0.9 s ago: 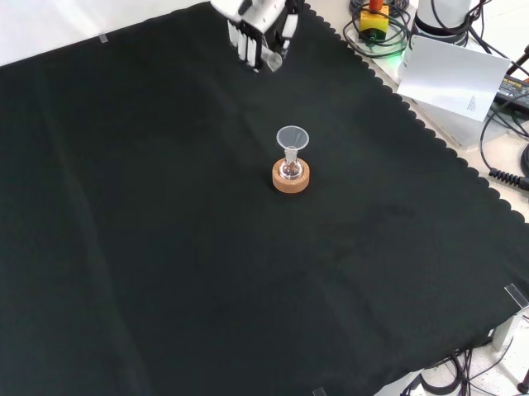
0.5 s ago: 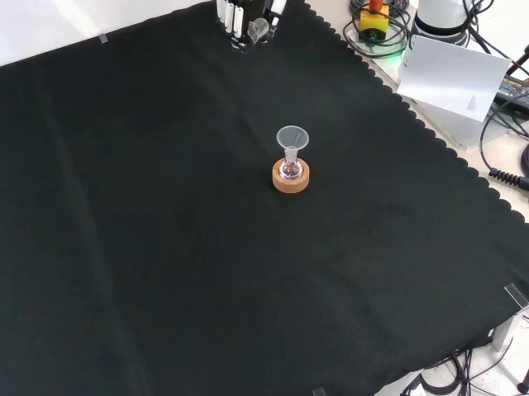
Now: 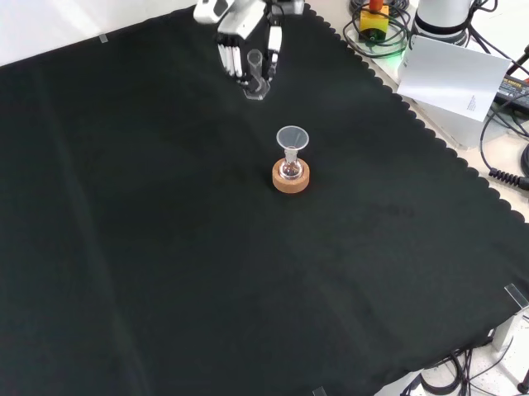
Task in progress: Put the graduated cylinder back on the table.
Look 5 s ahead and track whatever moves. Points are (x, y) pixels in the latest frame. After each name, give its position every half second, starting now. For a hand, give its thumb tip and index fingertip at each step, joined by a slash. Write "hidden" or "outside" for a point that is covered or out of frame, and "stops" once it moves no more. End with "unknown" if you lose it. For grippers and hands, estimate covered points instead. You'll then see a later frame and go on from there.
clear graduated cylinder: (255, 76) (244, 96) (234, 105) (223, 115) (213, 125) (211, 130) (213, 137) (215, 141) (214, 140) (211, 141) (210, 141)
white five-fingered robot hand: (269, 78)/(246, 84) (257, 101)/(235, 106) (247, 111)/(225, 116) (236, 120)/(215, 126) (226, 130)/(205, 136) (223, 135)/(202, 142) (225, 143)/(204, 150) (227, 147)/(206, 154) (227, 146)/(206, 155) (232, 143)/(197, 152) (228, 127)/(177, 135)

